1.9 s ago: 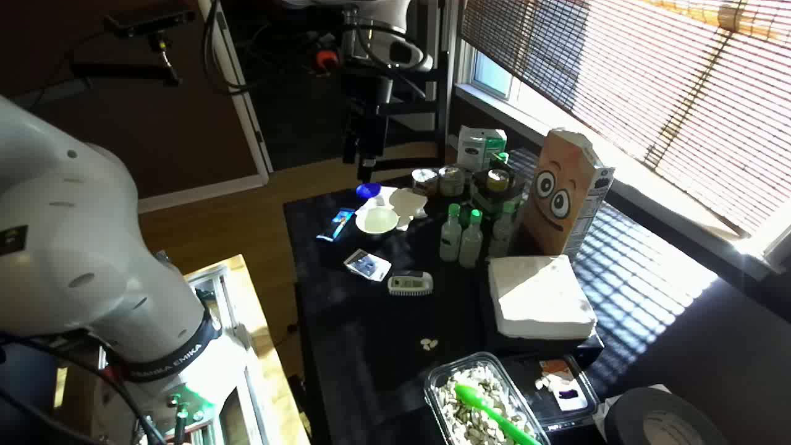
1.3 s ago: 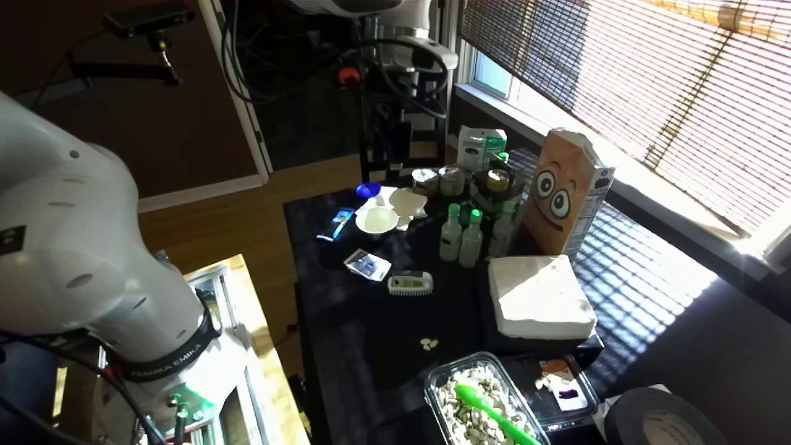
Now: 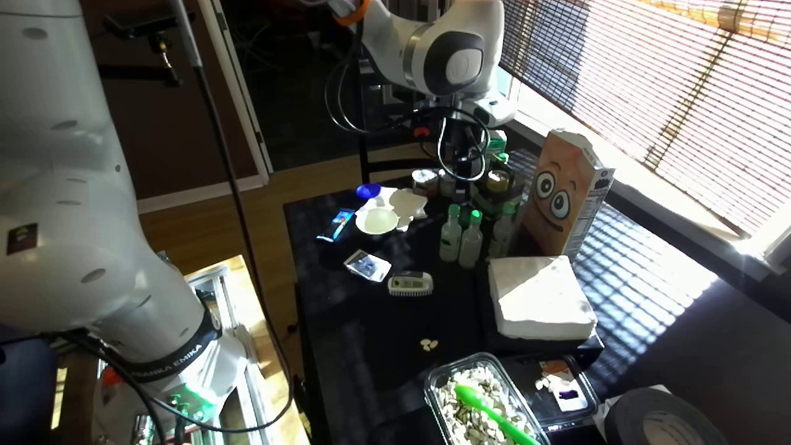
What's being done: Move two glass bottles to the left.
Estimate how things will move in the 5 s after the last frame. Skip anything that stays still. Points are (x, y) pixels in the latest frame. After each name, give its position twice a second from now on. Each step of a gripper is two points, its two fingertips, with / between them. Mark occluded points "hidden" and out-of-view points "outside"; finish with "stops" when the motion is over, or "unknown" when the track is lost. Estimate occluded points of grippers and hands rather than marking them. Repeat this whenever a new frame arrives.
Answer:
glass bottle with green cap: (471, 240) (471, 240) (471, 240) (471, 240) (471, 240) (471, 239) (469, 229) (461, 216) (439, 195) stops
gripper: (460, 200)/(457, 179) (467, 203)/(464, 181) (472, 218)/(469, 196) (477, 225)/(472, 202) (480, 230)/(476, 209) (480, 229)/(477, 215) (480, 226)/(478, 219) (470, 202)/(467, 195) (446, 177)/(441, 172) stops

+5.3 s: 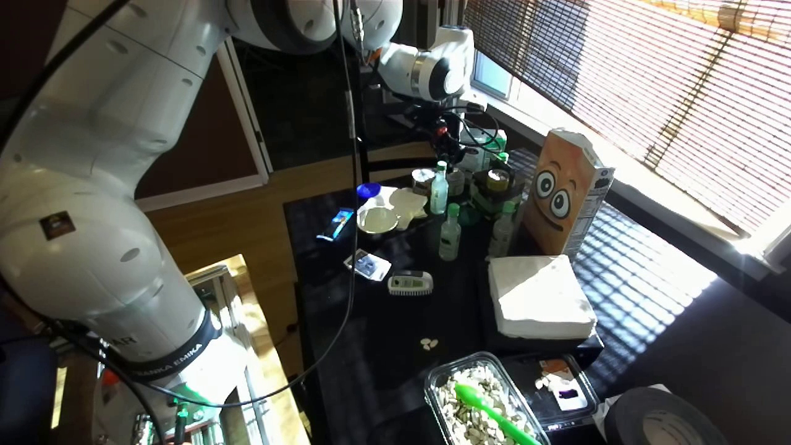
glass bottle with green cap: (451, 235) (451, 235) (451, 235) (451, 235) (451, 235) (451, 235) (452, 229) (452, 211) (451, 201) (454, 196) (457, 190)
gripper: (450, 172)/(442, 166) (467, 160)/(450, 147) (481, 190)/(467, 169) (453, 221)/(437, 198) (455, 223)/(442, 201) (455, 224)/(448, 211) (452, 219)/(448, 212) (454, 193)/(450, 187) (457, 181)/(452, 175) (459, 180)/(453, 175) (463, 172)/(457, 167)

